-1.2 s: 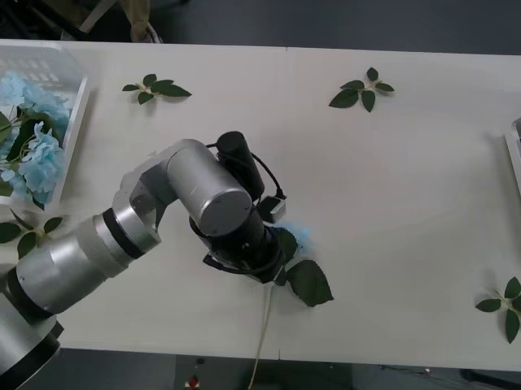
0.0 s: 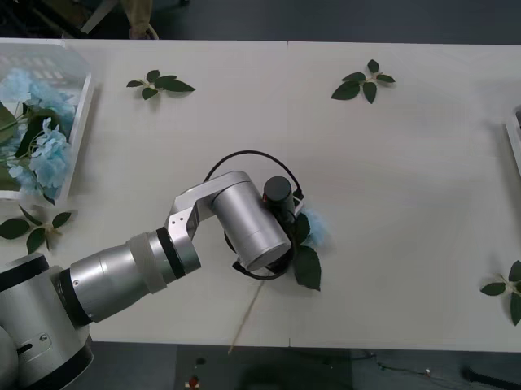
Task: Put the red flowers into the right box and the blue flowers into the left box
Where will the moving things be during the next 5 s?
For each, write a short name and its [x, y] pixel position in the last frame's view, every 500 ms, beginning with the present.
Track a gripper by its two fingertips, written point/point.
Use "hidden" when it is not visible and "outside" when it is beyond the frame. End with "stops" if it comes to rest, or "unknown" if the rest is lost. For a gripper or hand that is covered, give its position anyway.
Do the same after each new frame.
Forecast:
blue flower with leafy stem: [294, 248] [285, 234] [145, 107] [12, 80] hidden hidden hidden hidden hidden hidden hidden
robot's left gripper: [279, 257]/[267, 248] [267, 242]/[267, 242] [120, 132]/[119, 131] outside outside outside outside [116, 105]/[87, 82] [177, 151]/[155, 129] [204, 205]/[186, 173] [202, 212]/[188, 169]
robot's right gripper: outside [498, 120]/[515, 93] [431, 140]/[435, 121] [365, 146]/[362, 131] [333, 176]/[324, 156] [335, 201]/[324, 168] [328, 249]/[315, 208] [296, 239]/[291, 199] [293, 241]/[288, 202] stops

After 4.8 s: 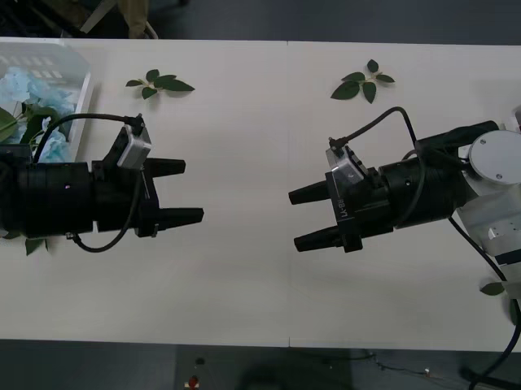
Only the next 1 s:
robot's left gripper: [200, 211]/[185, 169] [213, 224]/[198, 184] [207, 228]/[194, 185]

